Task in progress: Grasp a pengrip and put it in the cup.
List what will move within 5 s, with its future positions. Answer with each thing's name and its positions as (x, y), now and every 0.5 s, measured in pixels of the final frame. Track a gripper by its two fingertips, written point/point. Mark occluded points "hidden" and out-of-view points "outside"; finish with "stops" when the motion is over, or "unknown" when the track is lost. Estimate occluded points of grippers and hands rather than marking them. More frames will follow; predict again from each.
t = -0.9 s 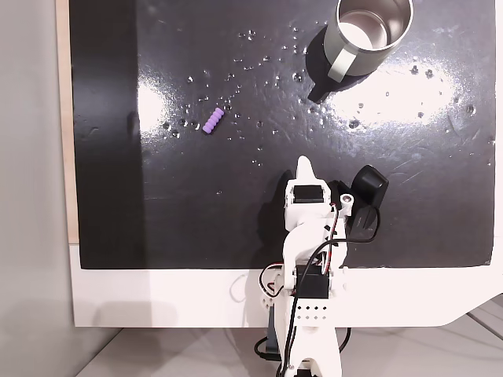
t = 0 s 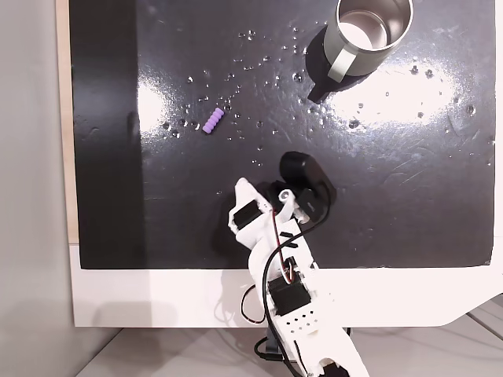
gripper: (247, 184)/(247, 184) (219, 210)/(218, 210) (201, 199)/(192, 196) (201, 156)/(172, 137) (231, 121)/(207, 98) (223, 130)/(200, 111) (221, 129)/(214, 123) (219, 128)/(219, 127) (237, 104)/(237, 103) (275, 81)/(275, 80) (343, 43)/(343, 42)

